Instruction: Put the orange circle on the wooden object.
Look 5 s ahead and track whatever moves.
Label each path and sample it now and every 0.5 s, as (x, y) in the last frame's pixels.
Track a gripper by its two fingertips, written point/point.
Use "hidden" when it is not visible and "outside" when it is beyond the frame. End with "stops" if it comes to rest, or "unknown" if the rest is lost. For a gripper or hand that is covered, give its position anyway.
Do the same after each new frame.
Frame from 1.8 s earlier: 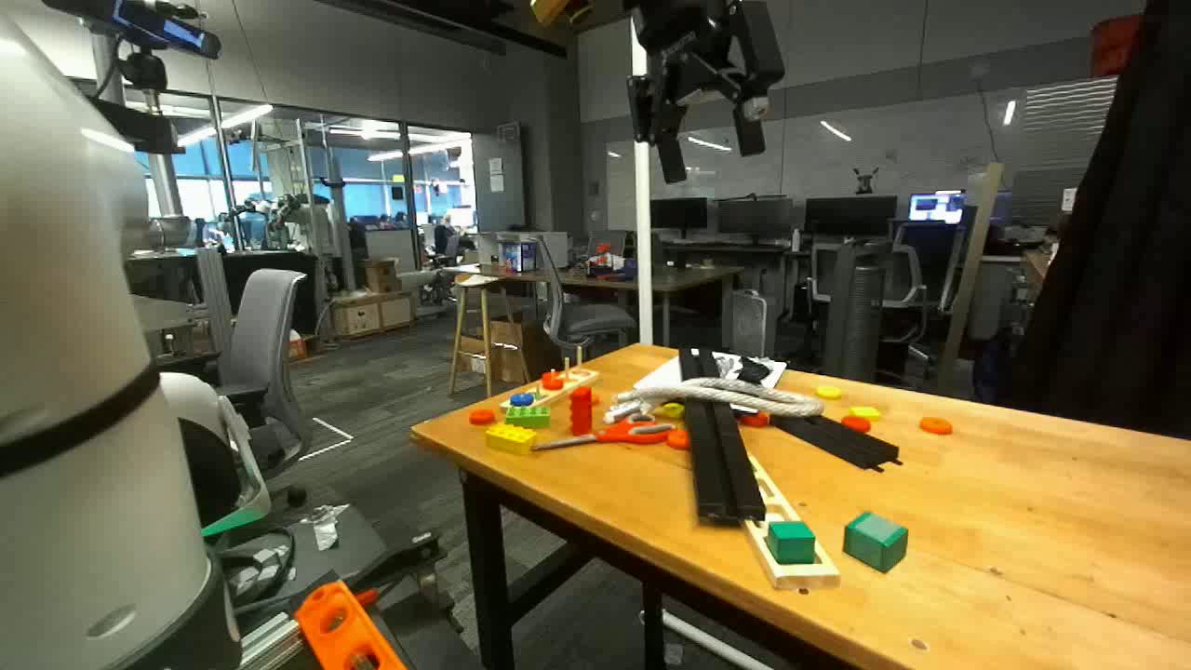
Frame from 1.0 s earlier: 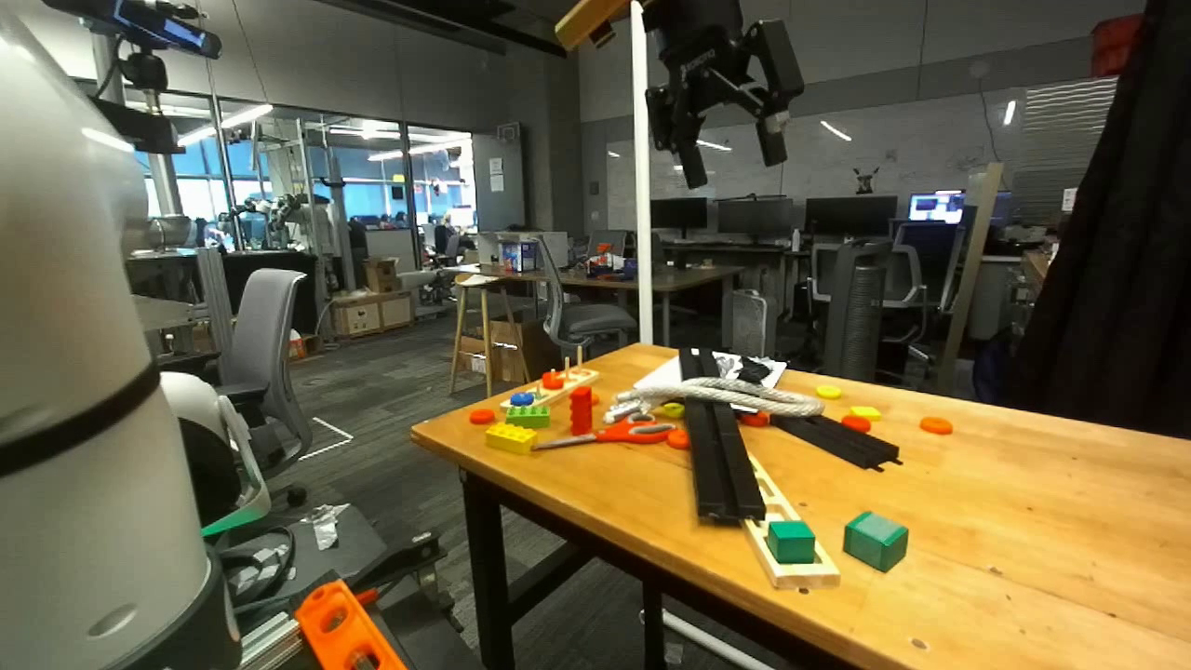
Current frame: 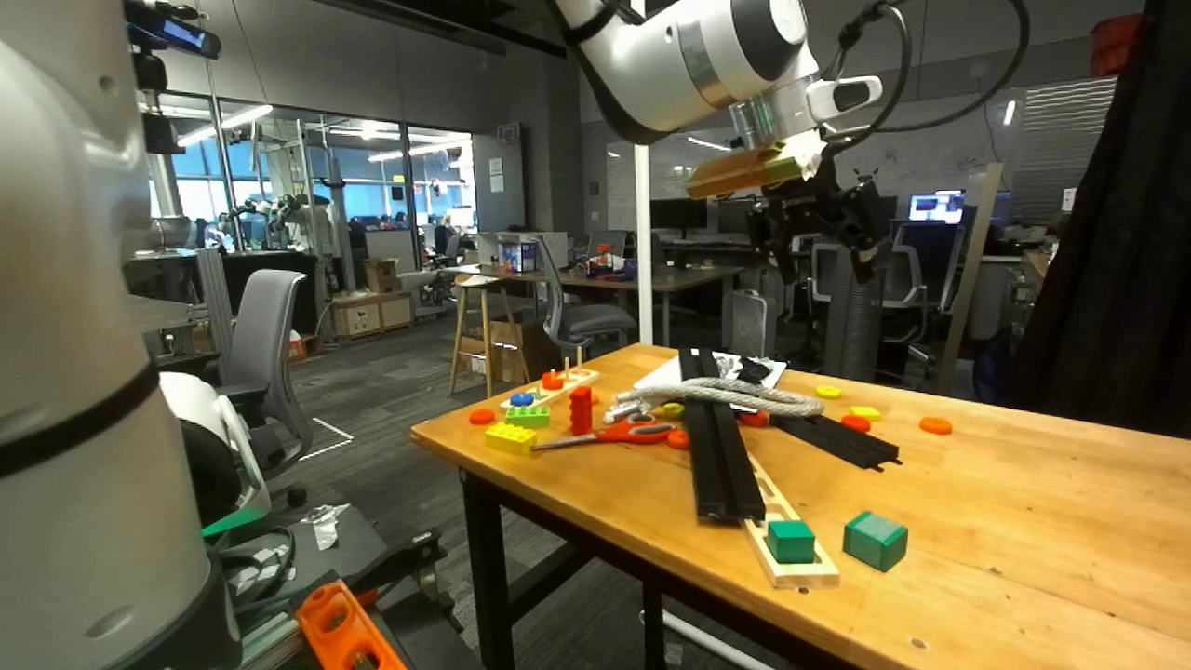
gripper: (864, 279)/(794, 282) (846, 321)/(787, 313) (855, 348)/(796, 337) (892, 389)/(828, 373) (909, 403)/(843, 386) (924, 414)/(856, 396) (947, 433)/(876, 411) (936, 427)/(867, 404) (902, 421)/(840, 398) (884, 430)/(825, 407) (882, 430)/(824, 409)

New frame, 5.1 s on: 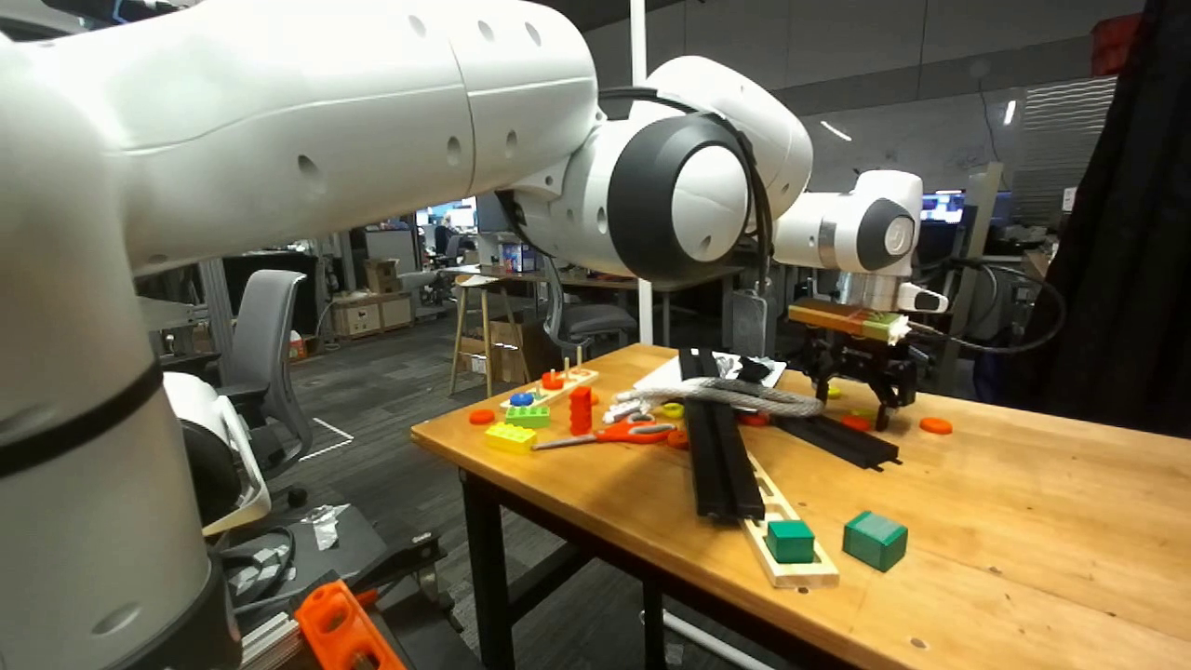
red-orange disc: (856, 424) (856, 424) (856, 424) (856, 424) (863, 404) (832, 371) (779, 363) (724, 357) (676, 350) (617, 353) (540, 370)
gripper: (882, 430)/(824, 410) (893, 434)/(835, 415) (894, 436)/(843, 419) (877, 431)/(851, 422) (886, 412)/(860, 405) (857, 373)/(832, 369) (792, 366)/(769, 364) (738, 357)/(717, 356) (691, 352)/(671, 351) (630, 352)/(611, 350) (555, 369)/(536, 366)

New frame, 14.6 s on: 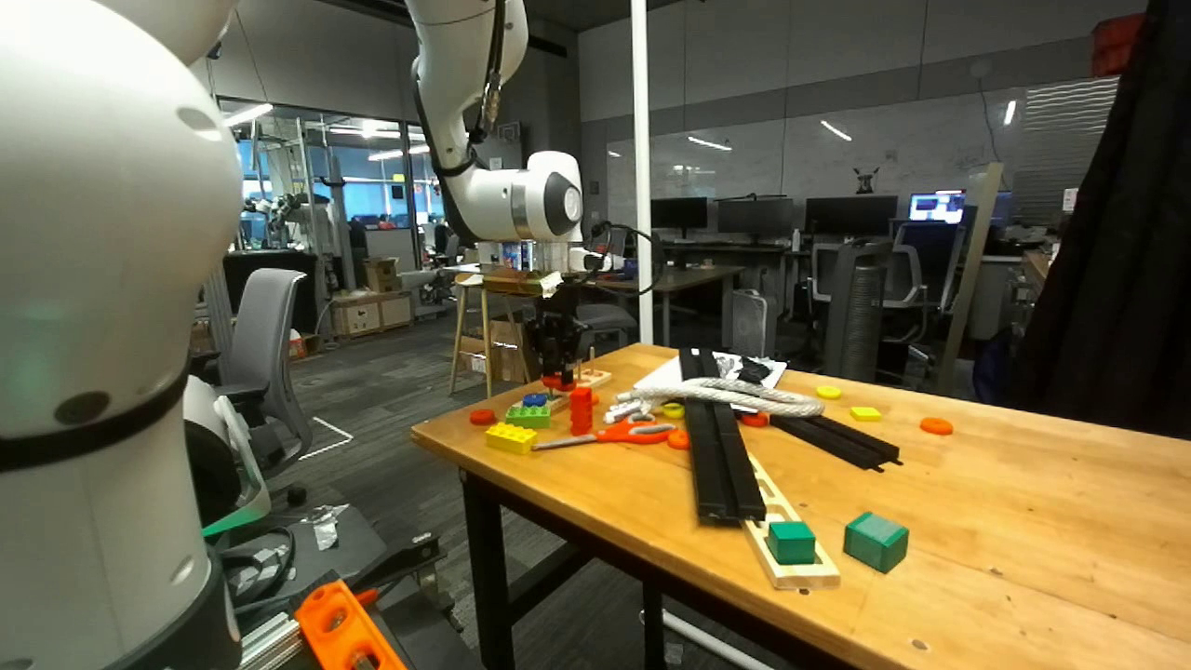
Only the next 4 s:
gripper: (567, 383)/(551, 379) (564, 382)/(547, 378) (558, 396)/(541, 392) (560, 398)/(540, 392) (576, 404)/(539, 393) (609, 360)/(570, 354) (647, 277)/(606, 281) (684, 224)/(640, 235) (713, 206)/(632, 215)

